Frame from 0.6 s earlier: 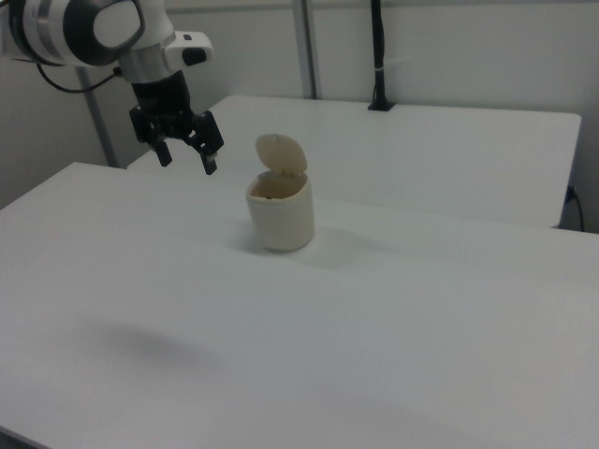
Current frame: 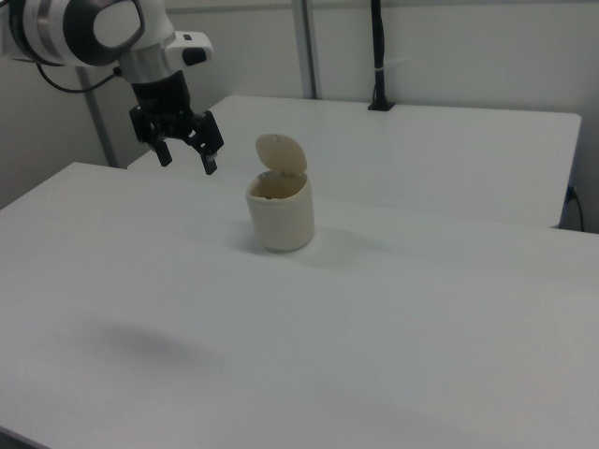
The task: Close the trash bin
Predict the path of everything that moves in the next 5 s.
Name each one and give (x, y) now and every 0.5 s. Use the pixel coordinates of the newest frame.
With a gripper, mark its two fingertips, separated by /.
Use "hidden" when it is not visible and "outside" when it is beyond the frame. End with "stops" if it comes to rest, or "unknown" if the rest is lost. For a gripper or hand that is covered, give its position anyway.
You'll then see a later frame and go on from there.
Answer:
cream trash bin lid: (282, 154) (282, 154) (282, 154) (282, 154) (282, 154) (282, 154) (282, 155) (281, 164) (280, 172) (279, 181) (278, 185)
gripper: (212, 171)/(171, 164) (212, 171)/(171, 165) (232, 169)/(210, 166) (253, 133)/(253, 133) (270, 119)/(270, 119) (273, 121)/(273, 121) (276, 125)/(276, 125) (285, 136)/(285, 135) (282, 159)/(282, 159) (273, 184)/(273, 183) (271, 189)/(271, 189)

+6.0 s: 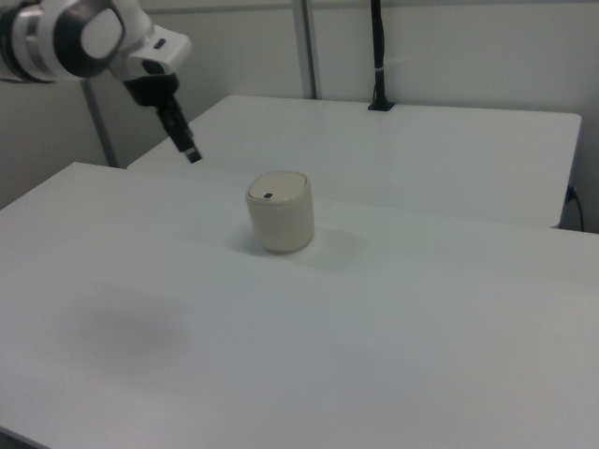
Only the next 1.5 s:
gripper: (198, 158)/(190, 138) (170, 172)/(140, 159) (214, 166)/(173, 159) (212, 165)/(171, 159)

